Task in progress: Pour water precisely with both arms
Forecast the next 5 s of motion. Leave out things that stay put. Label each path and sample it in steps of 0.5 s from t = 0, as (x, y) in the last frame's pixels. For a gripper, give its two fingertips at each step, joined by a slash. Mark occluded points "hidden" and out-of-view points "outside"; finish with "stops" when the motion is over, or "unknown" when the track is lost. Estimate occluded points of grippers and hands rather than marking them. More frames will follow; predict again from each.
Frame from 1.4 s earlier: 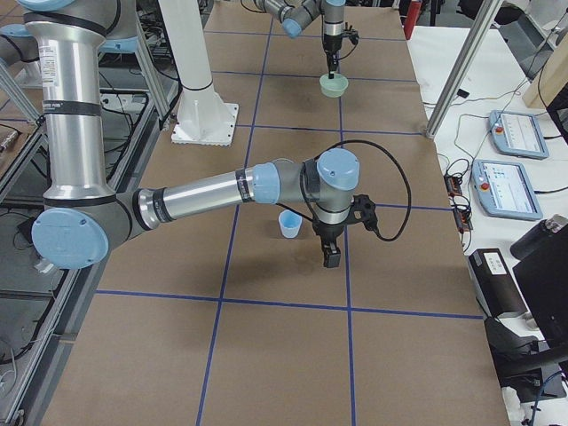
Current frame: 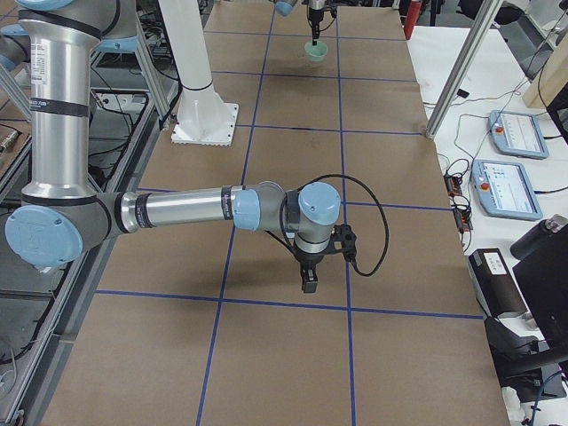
pale green bowl: (316, 51) (316, 58) (315, 63) stops
robot's left gripper: (314, 46)/(314, 46) (315, 54)/(315, 54) (313, 58)/(313, 58) (314, 52)/(315, 58) (322, 31)/(322, 39) outside/(323, 8) outside stops
robot's right gripper: (301, 257)/(306, 288) (304, 258)/(308, 288) (306, 256)/(310, 286) (308, 254)/(314, 284) (309, 253)/(315, 283) (311, 252)/(317, 282) (311, 256)/(317, 286) (311, 257)/(317, 287) (310, 259)/(314, 289) (307, 262)/(308, 293) (306, 263)/(307, 294)

